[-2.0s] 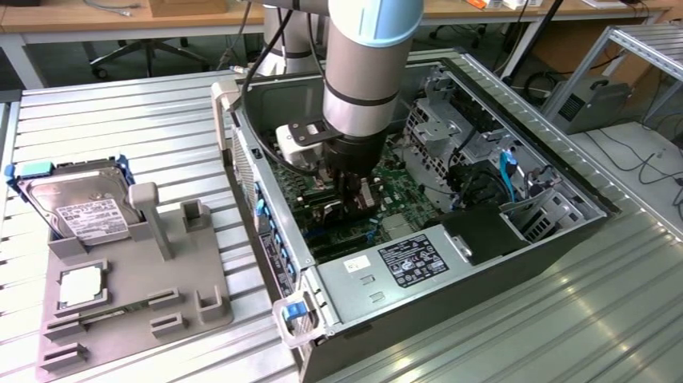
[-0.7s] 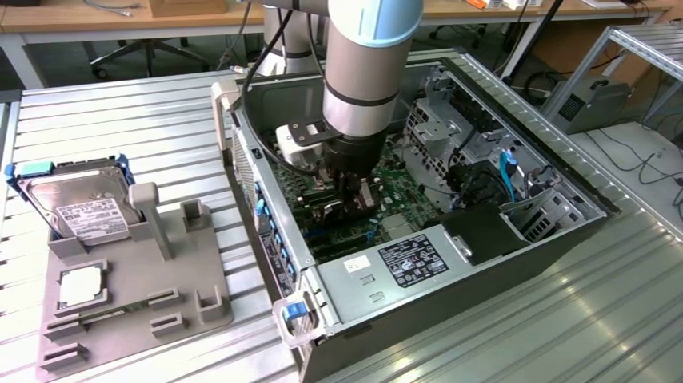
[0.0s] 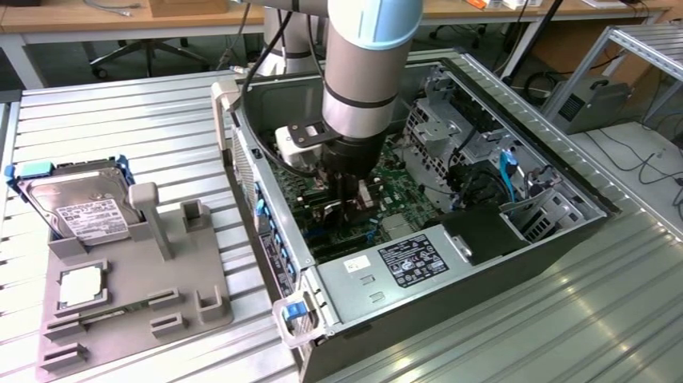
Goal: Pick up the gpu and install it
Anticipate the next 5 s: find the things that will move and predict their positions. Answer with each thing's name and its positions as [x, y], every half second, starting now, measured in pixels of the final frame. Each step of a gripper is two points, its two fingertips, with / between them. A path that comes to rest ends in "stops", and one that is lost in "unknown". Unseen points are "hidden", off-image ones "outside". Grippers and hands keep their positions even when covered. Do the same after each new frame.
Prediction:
gripper: [336, 201]/[345, 218] [334, 194]/[349, 223] [334, 186]/[351, 220] [336, 178]/[354, 213] [338, 169]/[357, 203] [340, 163]/[360, 198] [340, 162]/[361, 197] [340, 162]/[361, 197] [340, 162]/[361, 197] [343, 170]/[356, 192] [346, 176]/[353, 188]

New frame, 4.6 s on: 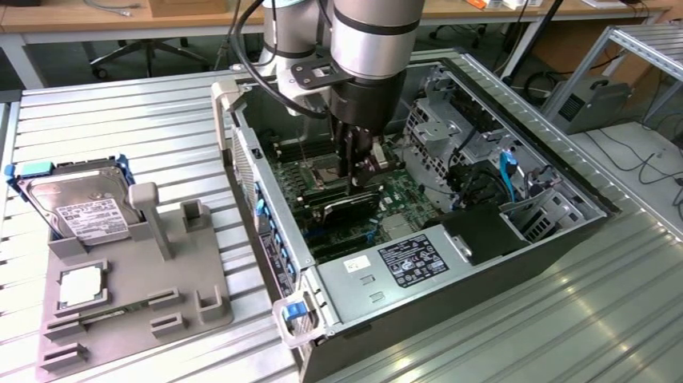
gripper: [344, 171]/[355, 191] [347, 177]/[352, 187] [350, 181]/[350, 182] [350, 181]/[350, 182] [346, 181]/[347, 182] stops

